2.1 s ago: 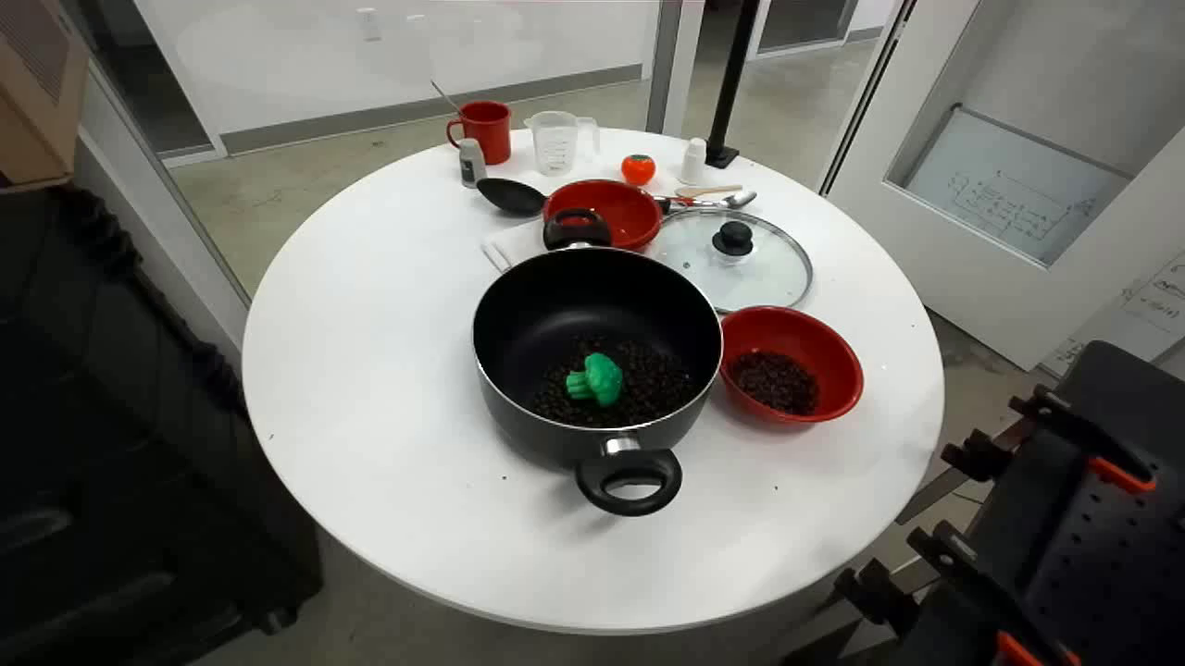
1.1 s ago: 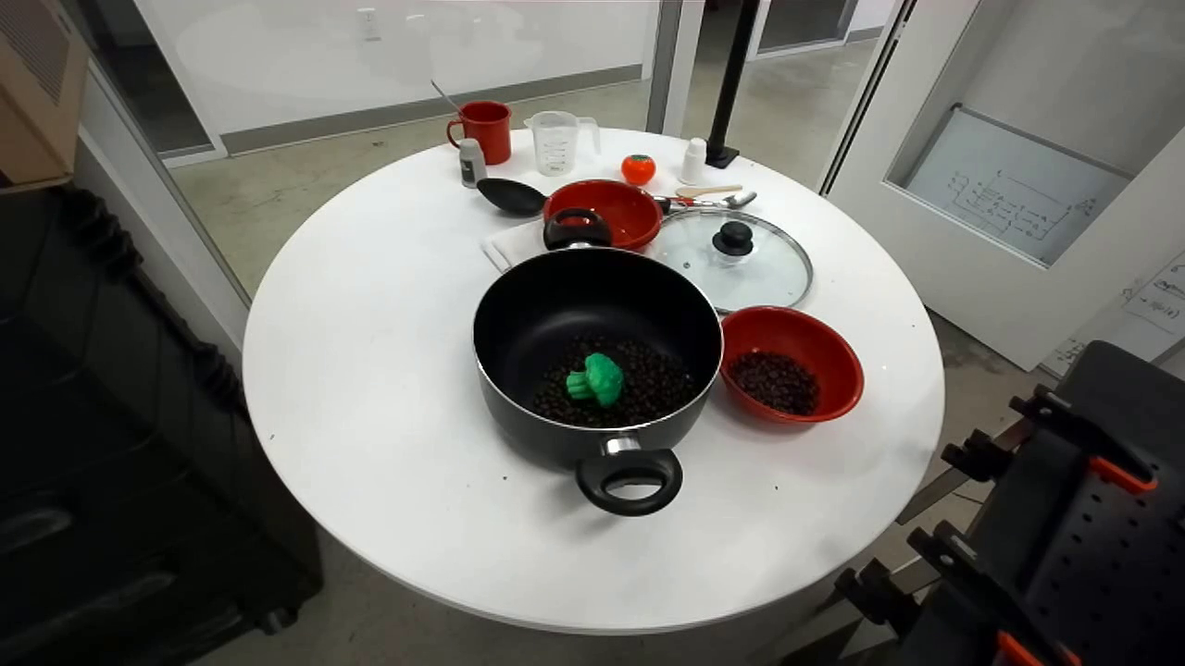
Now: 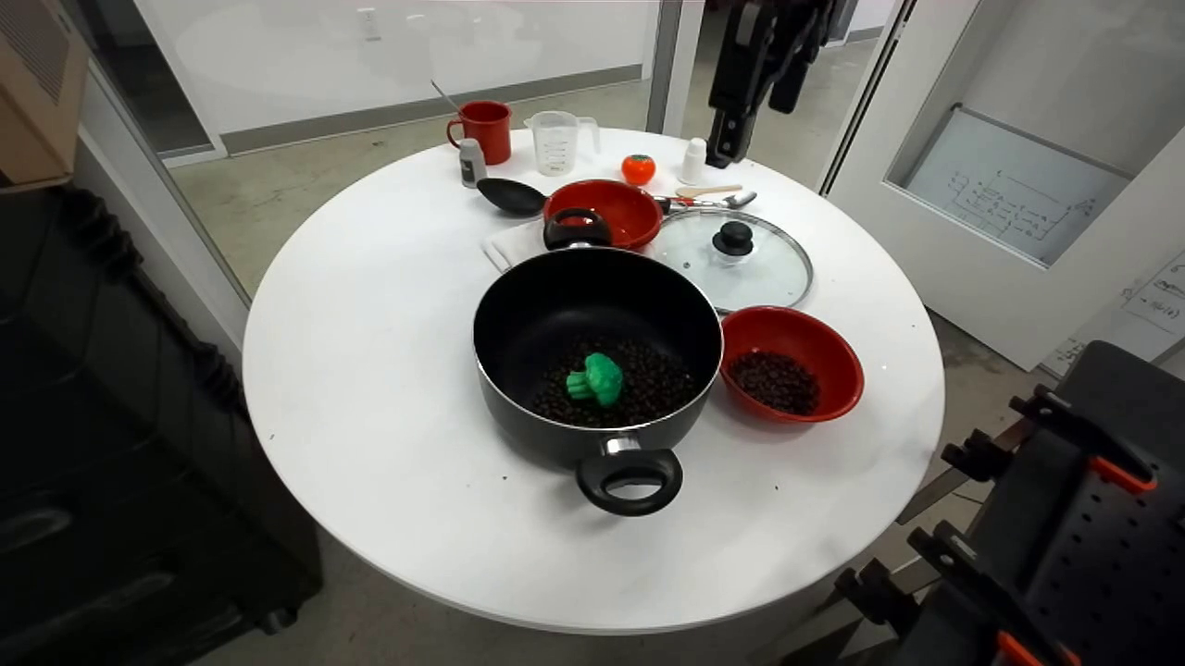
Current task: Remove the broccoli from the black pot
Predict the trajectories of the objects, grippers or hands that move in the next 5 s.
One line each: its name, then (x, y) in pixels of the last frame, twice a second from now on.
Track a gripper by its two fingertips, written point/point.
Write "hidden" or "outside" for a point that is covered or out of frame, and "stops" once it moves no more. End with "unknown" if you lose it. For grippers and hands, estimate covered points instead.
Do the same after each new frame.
gripper: (777, 110)/(729, 157) (748, 158)/(706, 215) (756, 162)/(713, 217) (729, 176)/(681, 225) (662, 229)/(615, 284) (627, 287)/(587, 348) (639, 319)/(603, 381) (633, 328)/(600, 390) (616, 332)/(585, 392) (609, 359)/(588, 407) (598, 367)/(584, 398)

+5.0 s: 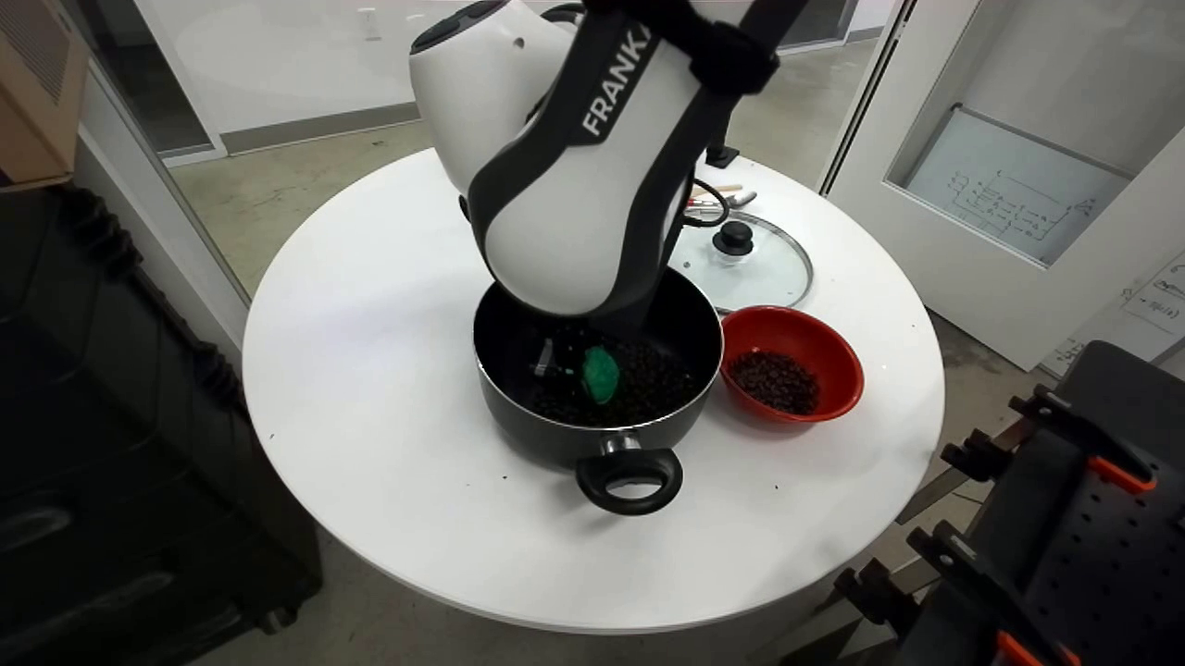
green toy broccoli: (592, 374) (575, 321) (589, 200) (677, 146) (762, 105) (820, 146) (846, 191) (848, 222) (850, 253) (852, 274) (851, 274)
gripper: (598, 367)/(584, 398) (579, 320)/(562, 350) (595, 203)/(571, 227) (685, 114)/(656, 127) (772, 114)/(740, 122) (834, 156)/(801, 161) (860, 200)/(827, 204) (868, 253)/(836, 257) (874, 280)/(843, 285) (876, 272)/(830, 278) (865, 240)/(804, 247)

